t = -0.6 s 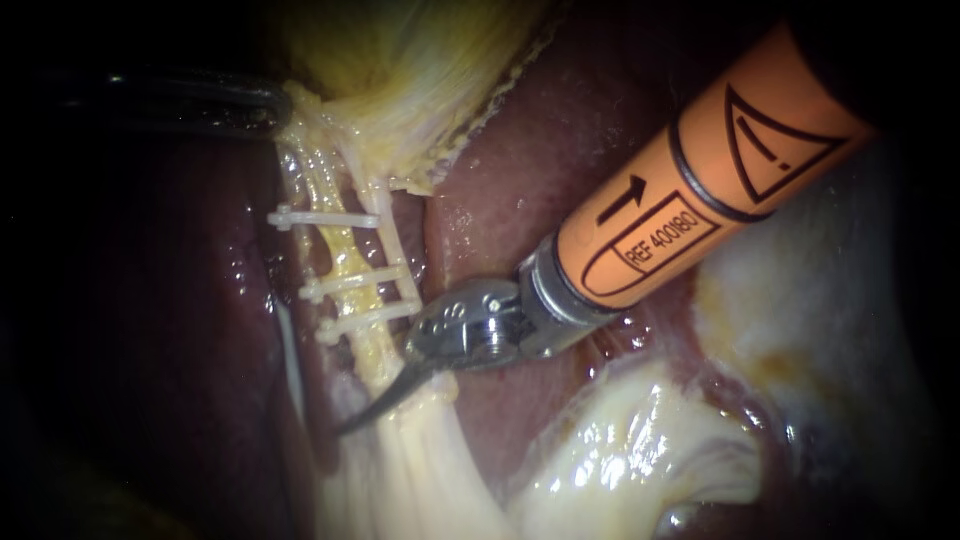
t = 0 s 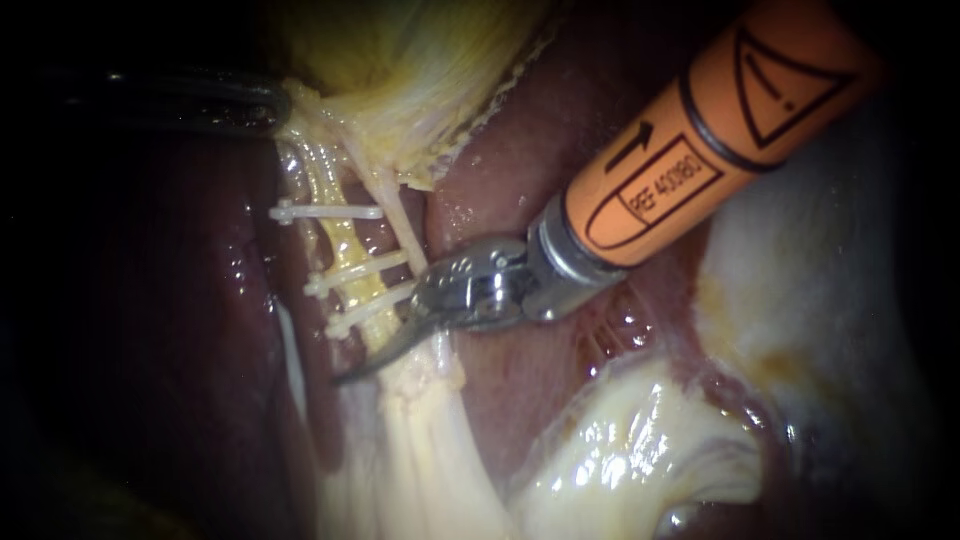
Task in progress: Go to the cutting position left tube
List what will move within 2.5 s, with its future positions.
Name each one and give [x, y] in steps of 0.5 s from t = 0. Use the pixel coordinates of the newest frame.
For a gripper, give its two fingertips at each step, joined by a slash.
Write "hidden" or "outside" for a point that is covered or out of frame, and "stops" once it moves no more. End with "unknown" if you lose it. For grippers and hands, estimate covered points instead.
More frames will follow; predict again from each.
yellowish tube with white clips: [346, 251] [346, 251] [346, 251] [329, 255] [319, 256] [315, 249]
right gripper: [331, 380]/[339, 375] [322, 310]/[358, 243] [306, 288]/[327, 224] [273, 288]/[281, 226] [242, 293]/[246, 225] [233, 272]/[228, 202]

